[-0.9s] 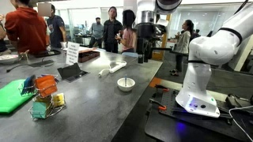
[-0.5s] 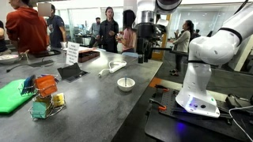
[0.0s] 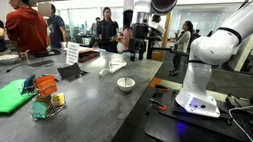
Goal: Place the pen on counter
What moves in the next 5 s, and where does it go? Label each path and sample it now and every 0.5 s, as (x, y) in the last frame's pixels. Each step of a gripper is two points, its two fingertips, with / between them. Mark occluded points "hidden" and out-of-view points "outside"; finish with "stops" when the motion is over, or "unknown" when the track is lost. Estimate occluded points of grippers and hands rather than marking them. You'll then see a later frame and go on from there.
blue pen: (126, 80) (126, 80) (126, 80) (126, 80) (126, 80) (126, 80) (125, 81) (125, 79) (131, 72) (133, 72) (136, 72)
gripper: (139, 60)/(132, 61) (131, 62)/(120, 64) (128, 69)/(116, 70) (129, 75)/(118, 76) (129, 79)/(120, 80) (129, 82)/(121, 83) (125, 84)/(124, 84) (124, 80)/(123, 80) (131, 72)/(129, 73) (136, 68)/(135, 68) (136, 71)/(135, 72)

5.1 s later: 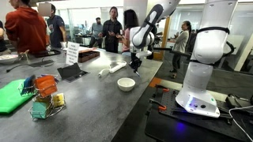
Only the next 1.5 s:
blue pen: (136, 72) (135, 78) (133, 80) (132, 81)
gripper: (136, 72)/(135, 72) (136, 74)/(135, 75) (134, 69)/(128, 71) (133, 63)/(126, 66)

